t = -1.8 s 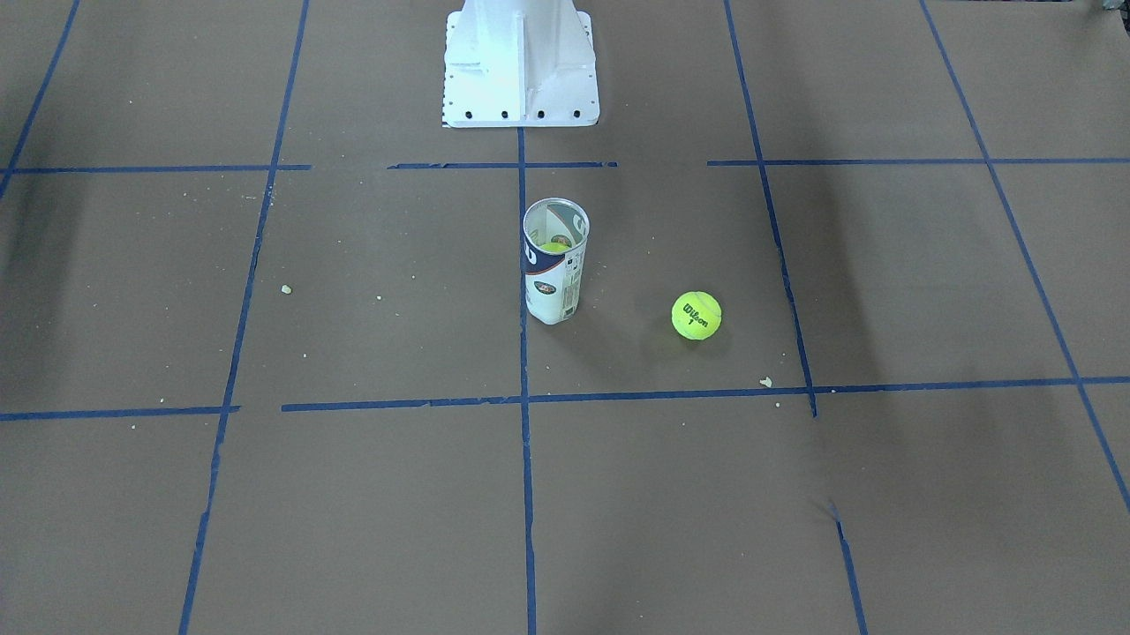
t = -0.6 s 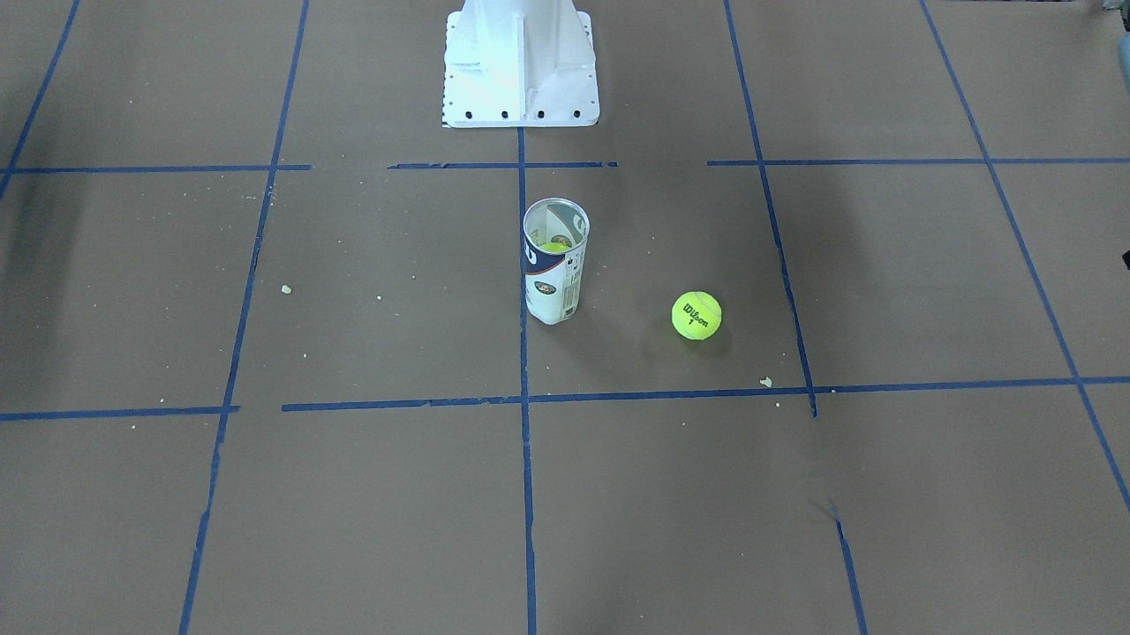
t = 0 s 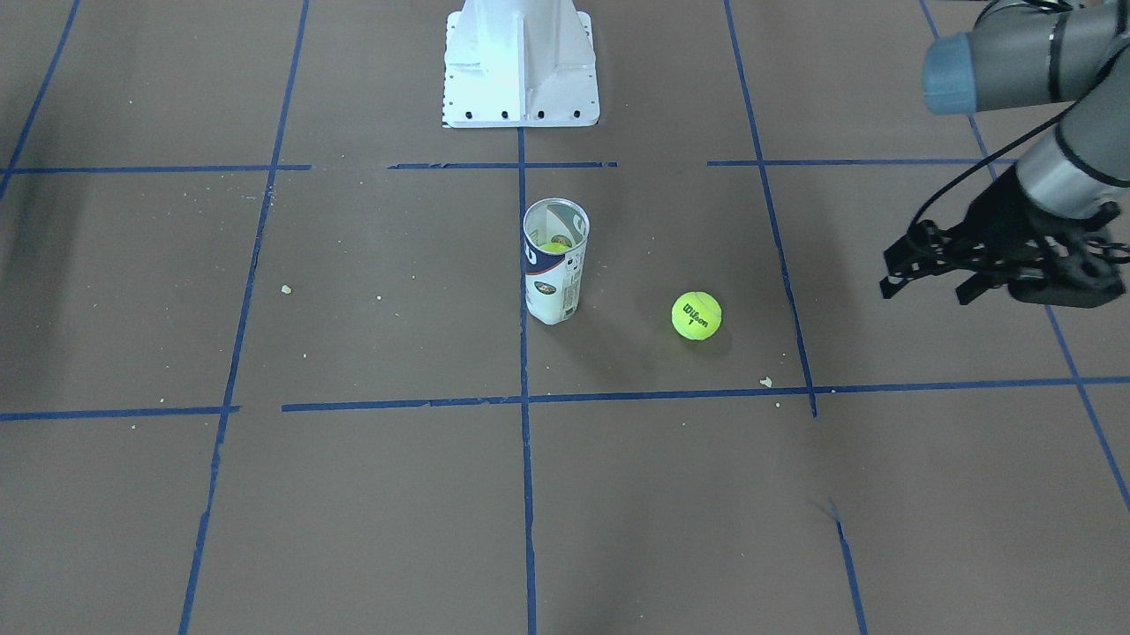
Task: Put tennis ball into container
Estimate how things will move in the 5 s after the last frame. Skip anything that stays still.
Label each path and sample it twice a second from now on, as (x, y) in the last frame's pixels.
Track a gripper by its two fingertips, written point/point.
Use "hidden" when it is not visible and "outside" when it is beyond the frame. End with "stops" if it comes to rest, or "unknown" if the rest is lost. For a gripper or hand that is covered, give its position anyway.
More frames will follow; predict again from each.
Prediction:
yellow tennis ball: (696, 316) (696, 316) (696, 316) (696, 316) (696, 316) (700, 311) (720, 291) (694, 264) (636, 232) (582, 203) (569, 207)
robot's left gripper: (949, 300)/(879, 293) (773, 300)/(708, 293) (738, 302)/(677, 296) (733, 302)/(673, 297) (725, 309)/(667, 305) (727, 315)/(669, 311) (727, 305)/(687, 303) (772, 237)/(722, 236) (701, 197)/(648, 195) (602, 200)/(552, 199) (583, 205)/(534, 203)

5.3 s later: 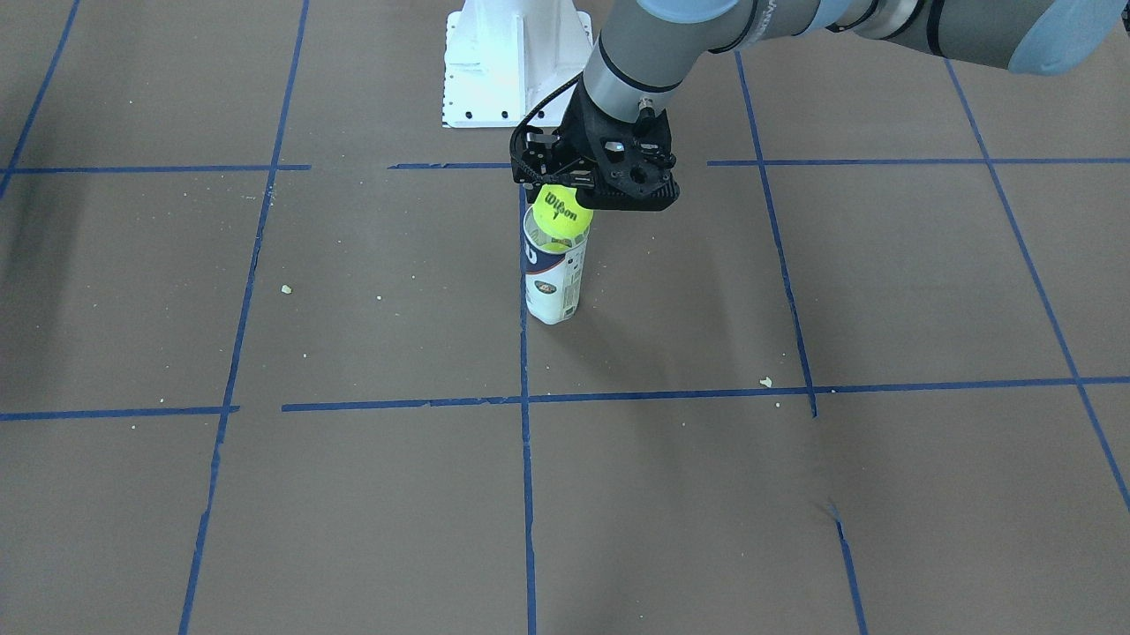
yellow tennis ball: (561, 210) (558, 224) (554, 238) stops
robot's left gripper: (589, 201)/(533, 199) (603, 187)/(529, 181) (701, 198)/(630, 196) (900, 257)/(828, 254) (1120, 261)/(1043, 257) outside outside outside outside outside outside

